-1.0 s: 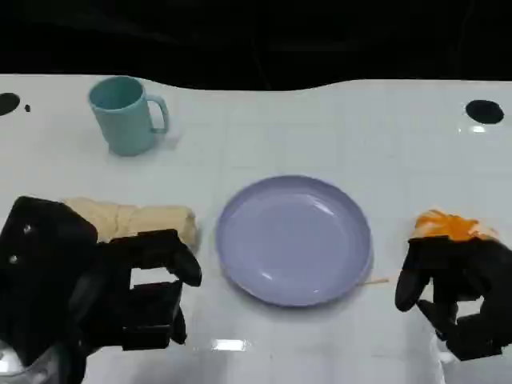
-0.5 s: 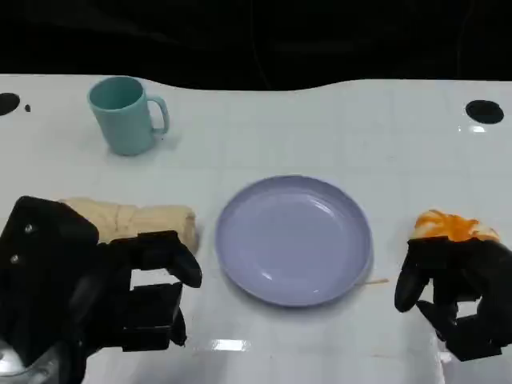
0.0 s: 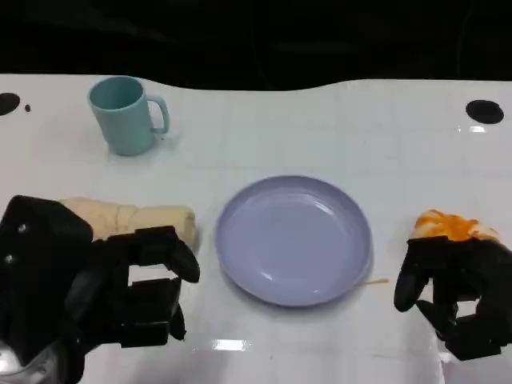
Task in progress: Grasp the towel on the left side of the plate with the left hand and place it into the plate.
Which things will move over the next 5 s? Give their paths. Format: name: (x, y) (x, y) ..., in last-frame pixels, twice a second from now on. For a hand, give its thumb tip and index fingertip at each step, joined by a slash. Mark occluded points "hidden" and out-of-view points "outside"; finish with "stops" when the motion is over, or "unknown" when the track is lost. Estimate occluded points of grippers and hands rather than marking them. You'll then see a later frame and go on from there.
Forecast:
rolled beige towel: (122, 228) (122, 228) (122, 228) (122, 228) (122, 228) (120, 234) (159, 218) (198, 202) (236, 196) (270, 227) (292, 236)
left black robot hand: (181, 337)/(194, 279) (198, 281)/(209, 239) (180, 259)/(195, 202) (154, 250)/(162, 180) (147, 253)/(156, 191) (144, 256)/(157, 214) (177, 242)/(196, 191) (210, 228)/(236, 168) (242, 223)/(274, 157) (272, 252)/(310, 198) (276, 260)/(326, 190)
right black robot hand: (418, 302)/(401, 308) (414, 303)/(397, 309) (410, 304)/(391, 309) (407, 303)/(389, 310) (406, 303)/(388, 310) (407, 306)/(389, 313) (407, 307)/(388, 313) (406, 308)/(388, 312) (406, 308)/(387, 312) (406, 309)/(388, 313) (409, 310)/(391, 314)

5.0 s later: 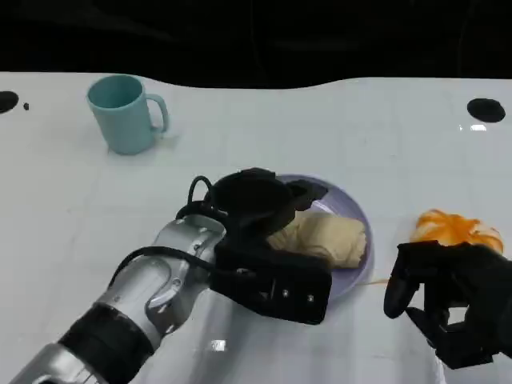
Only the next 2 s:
left black robot hand: (276, 260)/(326, 190) (284, 263)/(306, 181) (247, 260)/(270, 216) (210, 306)/(230, 254) (174, 352)/(190, 292)

